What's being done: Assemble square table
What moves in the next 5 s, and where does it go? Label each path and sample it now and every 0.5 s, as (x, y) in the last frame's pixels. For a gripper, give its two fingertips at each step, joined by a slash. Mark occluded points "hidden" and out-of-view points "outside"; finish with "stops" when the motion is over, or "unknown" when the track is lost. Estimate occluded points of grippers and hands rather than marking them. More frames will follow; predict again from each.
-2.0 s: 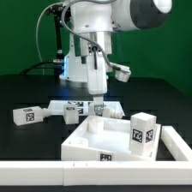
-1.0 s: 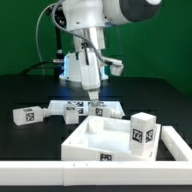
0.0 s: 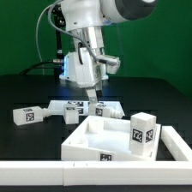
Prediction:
white table leg: (104, 112) (104, 112) (106, 112) (108, 112) (110, 111) (118, 111) (121, 110) (125, 111) (132, 108) (134, 103) (138, 98)
gripper: (98, 98)/(95, 103) (105, 96)/(100, 102) (108, 102)/(104, 109) (107, 108)/(103, 114) (109, 109)/(109, 112) (115, 109)/(117, 112) (120, 109)/(126, 111) (127, 109)/(136, 110) (128, 108)/(137, 110) (132, 101)/(141, 102) (135, 96)/(144, 96)

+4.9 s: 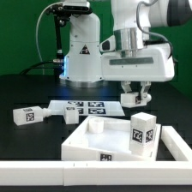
white table leg: (135, 100) (143, 99) (141, 105) (140, 106) (139, 109) (139, 112) stops
gripper: (132, 99)/(141, 100) (145, 94)/(154, 94) (139, 103)/(147, 104) (137, 104)/(146, 105) (141, 109)/(149, 111) (134, 109)/(152, 113) (131, 103)/(151, 107) (128, 106)/(149, 108) (128, 108)/(151, 108) (123, 104)/(145, 107) (124, 106)/(145, 109)

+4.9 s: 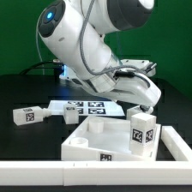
white table leg: (139, 113) (139, 113) (139, 113) (139, 113) (137, 107) (134, 100) (131, 93) (127, 86) (121, 81) (116, 85) (112, 90)
gripper: (123, 105)/(144, 109) (124, 106)/(146, 110) (122, 104)/(143, 108) (123, 104)/(143, 110) (127, 109)/(147, 115) (131, 110)/(142, 114) (124, 93)/(133, 95) (122, 94)/(132, 94) (117, 77)/(128, 76) (108, 79)/(121, 77) (106, 85)/(120, 83)

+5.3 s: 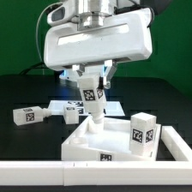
white table leg: (93, 97) (88, 102) (83, 106) (81, 110) (79, 113) (80, 115) (79, 118) (78, 122) (77, 121) (77, 121) (79, 121)
gripper: (86, 89)/(100, 88) (81, 94)/(95, 93) (76, 98)/(91, 98) (74, 103)/(90, 103) (70, 103)/(85, 105) (75, 106)/(90, 108) (73, 110)/(88, 111) (73, 114)/(87, 116) (64, 114)/(96, 117) (64, 111)/(97, 112) (74, 113)/(100, 114)

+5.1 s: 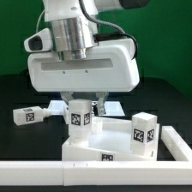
white table leg: (80, 121) (80, 121) (85, 124) (87, 124) (88, 124) (89, 124) (87, 125) (91, 126) (97, 128) (99, 129) (99, 129)
white square tabletop: (112, 140) (113, 141) (116, 141) (116, 142) (116, 142) (116, 142) (117, 142) (119, 141) stops
white table leg: (144, 134) (143, 135) (149, 133) (150, 133) (150, 133) (150, 133) (151, 132) (154, 131) (156, 127) stops
gripper: (74, 113)/(99, 114) (82, 113)/(92, 115) (93, 117)/(97, 122) (91, 115)/(98, 124) (79, 116)/(105, 121) (68, 117)/(105, 117) (79, 117)/(94, 118) (87, 119)/(94, 122) (92, 120)/(96, 125) (84, 120)/(111, 124) (83, 122)/(115, 122)

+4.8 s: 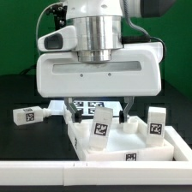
white table leg: (100, 129) (98, 129) (103, 130) (107, 131) (108, 131) (111, 132) (117, 132) (122, 133) (125, 133) stops
white square tabletop: (119, 140) (119, 140) (115, 139) (113, 138) (113, 138) (112, 138) (110, 138) (108, 139) stops
white table leg: (156, 127) (157, 127) (155, 123) (154, 121) (154, 121) (152, 119) (149, 118) (146, 116) (147, 116) stops
gripper: (81, 122)/(118, 122) (90, 122)/(107, 122) (95, 122)/(107, 125) (104, 122)/(108, 127) (93, 122)/(122, 127) (89, 124)/(127, 124) (100, 124)/(116, 125) (118, 123)/(124, 127) (123, 123)/(129, 129) (106, 123)/(133, 129) (109, 125)/(144, 126)

